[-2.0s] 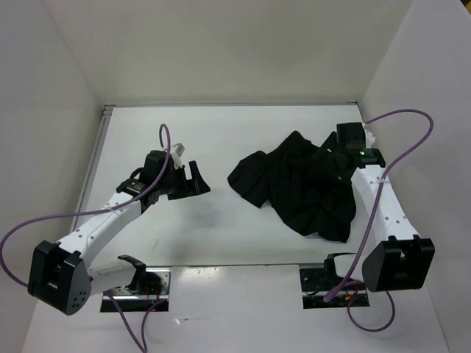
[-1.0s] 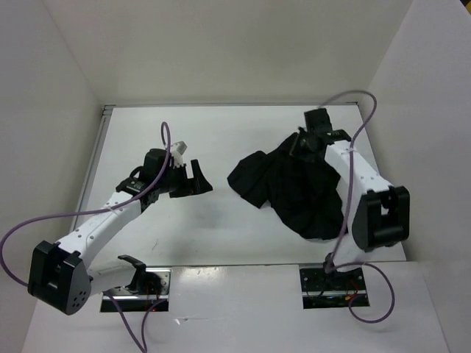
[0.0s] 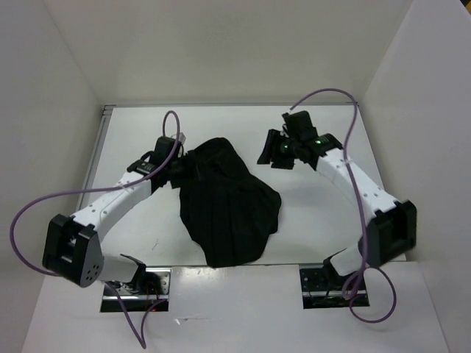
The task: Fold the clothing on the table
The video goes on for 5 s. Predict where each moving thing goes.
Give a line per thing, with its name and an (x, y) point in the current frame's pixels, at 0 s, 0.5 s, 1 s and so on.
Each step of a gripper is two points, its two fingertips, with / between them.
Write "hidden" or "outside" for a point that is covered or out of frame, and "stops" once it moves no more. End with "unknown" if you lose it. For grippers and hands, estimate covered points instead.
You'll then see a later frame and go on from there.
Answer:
black pleated skirt: (227, 206) (227, 206) (227, 206) (232, 182) (249, 185) (254, 186) (254, 186) (254, 186) (255, 184) (256, 174) (255, 156)
robot's left gripper: (191, 182)/(204, 179) (197, 175)/(197, 175) (194, 184)/(194, 184) (193, 185)/(193, 185) (193, 186)/(193, 186) (195, 188)/(195, 188) (194, 187)/(194, 187) (192, 190)/(192, 190) (191, 191)/(191, 191) (189, 183)/(200, 179) (193, 170)/(205, 166)
robot's right gripper: (258, 162)/(270, 165) (223, 158)/(238, 157) (226, 163)/(231, 162) (247, 118)/(247, 118) (242, 192)/(251, 190) (241, 185)/(257, 179) (237, 178)/(250, 168) (235, 191)/(244, 180) (238, 179)/(238, 179) (254, 141)/(254, 141) (267, 97)/(267, 97)

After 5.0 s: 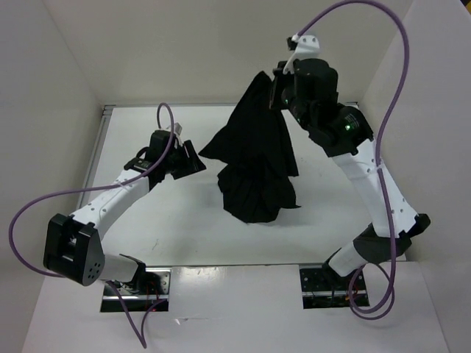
black pleated skirt: (255, 154) (232, 157) (209, 163) (228, 171) (247, 178) (229, 148) (245, 173) stops
robot's left gripper: (193, 171)/(205, 167) (172, 171)/(185, 165) (153, 172)/(167, 164) (159, 172)/(172, 164) (171, 167)/(182, 160) (164, 164)/(175, 157) (167, 164)/(178, 157) (187, 158)/(197, 154) (231, 137)/(242, 145) (246, 142)/(254, 150) (253, 151)/(257, 157)
robot's right gripper: (268, 86)/(268, 86) (204, 136)/(204, 136) (235, 80)/(235, 80) (270, 124)/(270, 124) (260, 124)/(260, 124) (269, 79)/(269, 79) (296, 134)/(296, 134) (300, 124)/(306, 126) (287, 101)/(297, 104) (305, 95)/(318, 101) (313, 95)/(327, 101)

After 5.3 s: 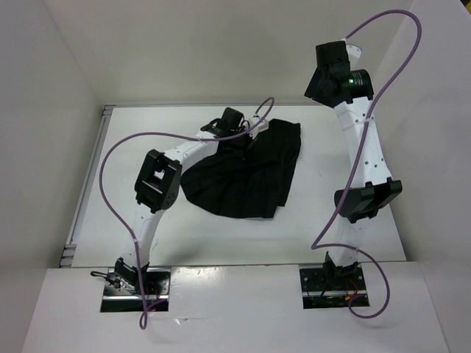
black pleated skirt: (245, 173) (254, 184) (255, 211) (237, 201) (224, 193) (225, 194) (226, 195) (226, 196) (226, 196) (225, 195) (234, 150)
robot's left gripper: (254, 156)/(254, 156) (262, 155)/(262, 155) (240, 157)/(240, 157) (189, 144)/(194, 143) (186, 142)/(195, 139) (188, 145)/(196, 144) (197, 148)/(197, 148) (197, 149)/(197, 149) (196, 149)/(196, 149) (194, 149)/(194, 149) (193, 124)/(193, 124)
robot's right gripper: (313, 95)/(327, 101) (316, 112)/(329, 117) (307, 131)/(320, 137) (294, 145)/(308, 150) (284, 148)/(296, 152) (280, 152)/(293, 155) (281, 147)/(294, 150) (279, 151)/(290, 154) (278, 152)/(282, 153) (280, 154)/(280, 154) (290, 125)/(290, 125)

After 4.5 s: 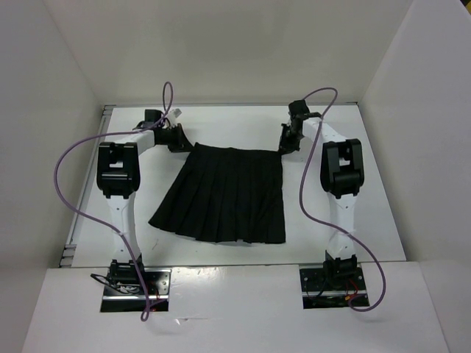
black pleated skirt: (225, 196) (234, 151) (243, 100) (236, 161) (239, 203) (252, 189) (315, 166) (343, 165) (309, 182) (281, 197) (286, 196)
robot's left gripper: (194, 149)/(194, 149) (193, 124)/(193, 124) (177, 54)/(177, 54) (184, 161)/(184, 161) (183, 181)/(183, 181) (192, 145)/(192, 145) (170, 94)/(170, 94) (191, 153)/(195, 152) (184, 148)/(189, 147) (186, 152)/(191, 151) (212, 173)/(219, 173)
robot's right gripper: (280, 154)/(280, 154) (290, 125)/(290, 125) (306, 45)/(306, 45) (281, 161)/(281, 161) (293, 195)/(293, 195) (304, 164)/(304, 164) (342, 95)/(342, 95) (313, 151)/(313, 151) (275, 145)/(275, 145) (306, 164)/(306, 164) (323, 172)/(323, 172)

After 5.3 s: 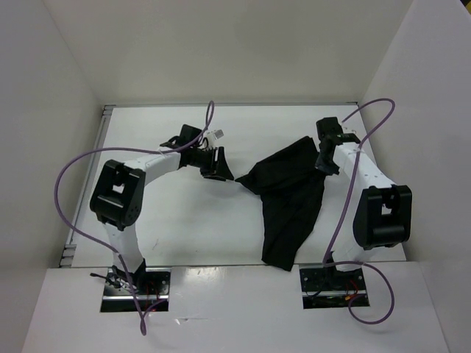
black pleated skirt: (289, 195) (289, 195) (289, 187) (288, 171) (276, 176) (259, 188) (240, 195) (243, 180) (236, 191) (231, 201) (228, 207)
robot's left gripper: (226, 179)/(233, 178) (235, 172)/(243, 168) (245, 183)/(245, 183) (224, 137)/(224, 137) (206, 135)/(206, 135) (180, 165)/(180, 165) (199, 142)/(199, 142) (201, 131)/(201, 131) (194, 160)/(194, 160) (185, 169)/(185, 169) (170, 198)/(179, 195)
robot's right gripper: (327, 174)/(327, 174) (327, 173)/(327, 173) (327, 172)/(327, 172) (331, 131)/(331, 131) (327, 126)/(327, 126) (333, 160)/(333, 160) (296, 140)/(296, 140) (295, 132)/(295, 132) (286, 164)/(286, 164) (272, 204)/(272, 204) (283, 208)/(290, 209)

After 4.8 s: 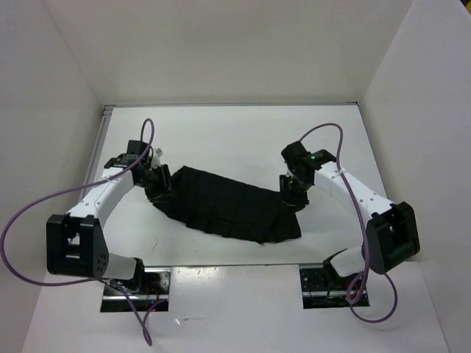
robot's left gripper: (171, 200)/(179, 196) (184, 170)/(184, 170) (189, 177)/(189, 177) (192, 178)/(192, 178) (196, 160)/(196, 160) (199, 164)/(199, 164) (226, 172)/(226, 172) (225, 176)/(225, 176) (223, 179)/(223, 179) (226, 180)/(226, 180) (231, 183)/(231, 183)
robot's right gripper: (281, 213)/(287, 214) (278, 206)/(284, 207) (270, 201)/(276, 202) (277, 159)/(290, 164) (288, 172)/(304, 177) (278, 189)/(291, 194) (272, 190)/(284, 195) (286, 182)/(301, 187) (276, 187)/(289, 195) (274, 203)/(274, 203) (277, 194)/(277, 194)

